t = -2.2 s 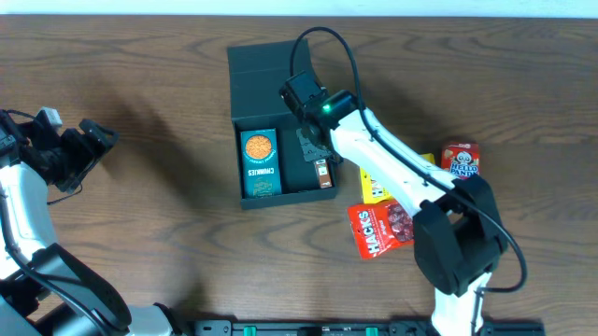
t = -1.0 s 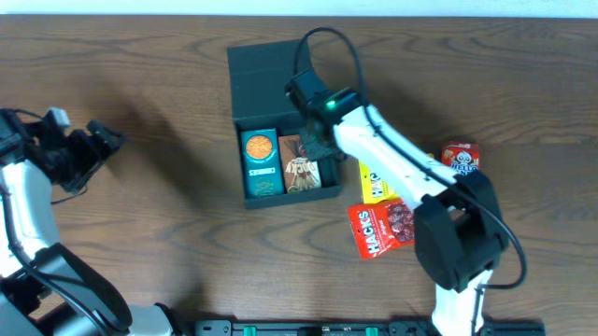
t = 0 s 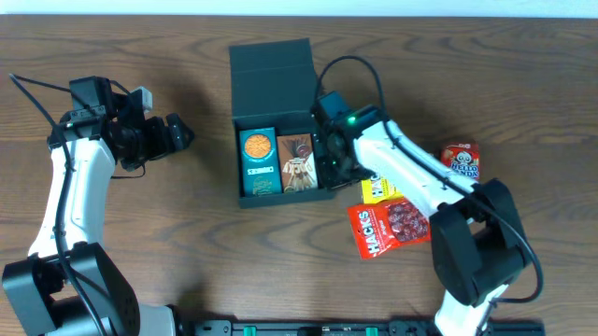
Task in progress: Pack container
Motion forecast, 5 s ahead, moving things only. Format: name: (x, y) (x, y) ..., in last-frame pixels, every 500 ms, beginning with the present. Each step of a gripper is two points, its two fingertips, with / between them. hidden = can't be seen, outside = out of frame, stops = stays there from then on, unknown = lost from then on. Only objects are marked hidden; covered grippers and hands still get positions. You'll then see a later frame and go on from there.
red Hello Panda box: (460, 175) (460, 175) (460, 175) (460, 175) (460, 175) (459, 175) (455, 175) (452, 156) (385, 117) (311, 102) (288, 131)
robot's left gripper: (157, 149)/(192, 135) (157, 149)/(192, 135) (156, 150)/(191, 135) (154, 149)/(190, 135) (154, 148)/(190, 134) (154, 148)/(190, 134) (154, 148)/(190, 134) (154, 149)/(190, 134) (153, 149)/(189, 135) (82, 180)/(114, 151) (76, 185)/(106, 153)
robot's right gripper: (336, 184)/(336, 184) (326, 189)/(326, 189) (351, 161)/(351, 161) (462, 124)/(474, 125) (440, 160)/(488, 169) (433, 172)/(478, 180) (436, 180)/(471, 186) (441, 173)/(468, 178) (387, 102)/(415, 101) (275, 126)/(300, 120) (239, 161)/(268, 157)

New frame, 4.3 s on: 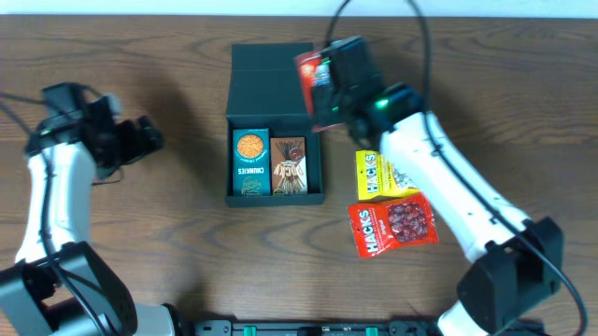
red Hello Panda box: (320, 91) (297, 119) (274, 148) (270, 160) (278, 160) (283, 161) (284, 162) (278, 159) (260, 152) (255, 159) (252, 162)
robot's left gripper: (119, 160)/(155, 139) (76, 185)/(107, 154) stops
robot's right gripper: (306, 103)/(332, 98) (250, 149)/(274, 145) (231, 161)/(268, 157) (240, 154)/(273, 149) (261, 150)/(294, 144) (275, 157)/(309, 152) (272, 166)/(305, 161) (279, 163)/(297, 161) (255, 153)/(275, 149) (247, 150)/(269, 147) (282, 152)/(282, 152)

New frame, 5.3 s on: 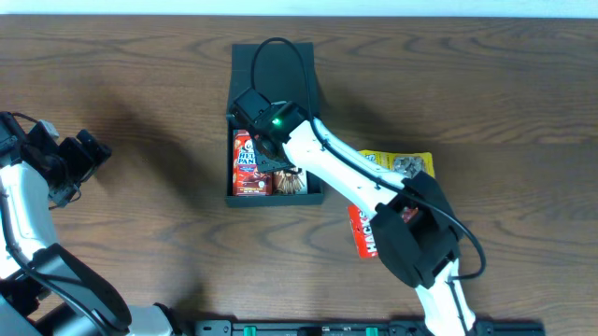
yellow Hacks candy bag: (395, 175) (395, 175) (395, 175) (398, 174) (402, 174) (406, 175) (410, 176) stops
robot's right gripper: (281, 160)/(281, 160) (273, 168)/(273, 168) (334, 108)/(334, 108) (379, 158)/(416, 151) (381, 170)/(408, 165) (394, 167)/(394, 167) (378, 156)/(404, 145) (383, 154)/(411, 140) (376, 158)/(403, 143) (376, 164)/(403, 149) (377, 172)/(401, 158)

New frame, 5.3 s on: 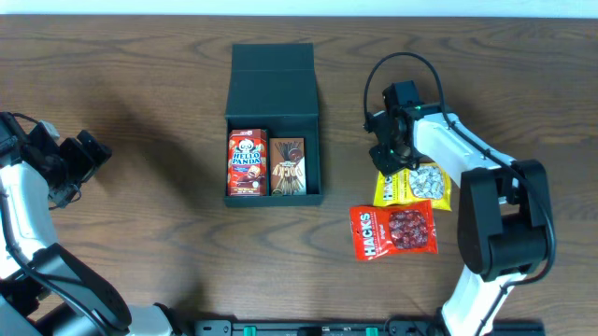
yellow Hacks candy bag: (413, 184) (384, 152) (353, 125) (315, 140) (277, 155) (279, 158) (290, 158) (288, 141) (292, 152) stops
robot's right gripper: (384, 167)/(391, 164) (386, 154)/(386, 154) (337, 79)/(337, 79) (263, 121)/(263, 121) (287, 120)/(287, 120) (300, 131)/(300, 131) (307, 127)/(307, 127) (306, 118)/(306, 118) (298, 98)/(310, 138) (314, 104)/(361, 112) (359, 157)/(400, 148)

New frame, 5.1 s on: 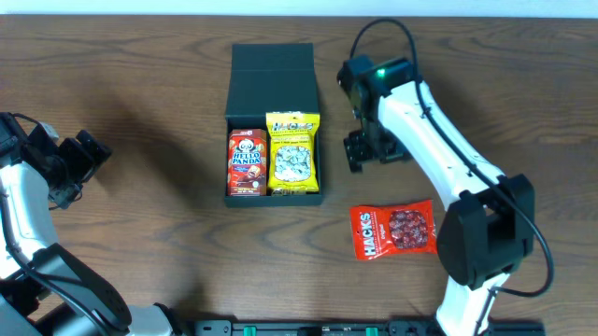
red Hacks candy bag: (393, 230) (393, 230) (393, 230) (393, 230) (393, 230) (400, 221) hidden hidden hidden (320, 153) (315, 147)
robot's right gripper: (363, 172)/(401, 163) (338, 217)/(373, 203) (350, 235)/(381, 224) (345, 264)/(372, 252) (355, 262)/(374, 258) (369, 249)/(369, 249) (324, 191)/(324, 191) (305, 147)/(305, 147) (299, 136)/(299, 136) (293, 125)/(293, 125) (285, 124)/(285, 124)

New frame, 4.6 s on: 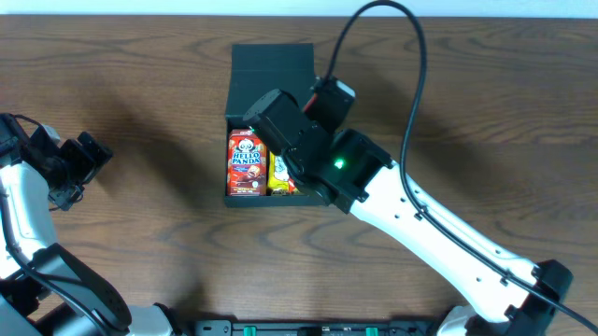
red Hacks candy bag: (320, 153) (314, 146) (310, 155) (303, 152) (292, 147) (291, 146) (290, 146) (288, 146) (287, 151) stops
robot's right gripper: (296, 122)/(296, 122) (282, 126)/(282, 126) (276, 141)/(276, 141) (263, 131)/(263, 131) (256, 130)/(256, 130) (232, 99)/(265, 132) (241, 98)/(287, 85) (321, 122)/(321, 122) (312, 156)/(312, 156) (328, 153)/(328, 153) (282, 136)/(282, 136)

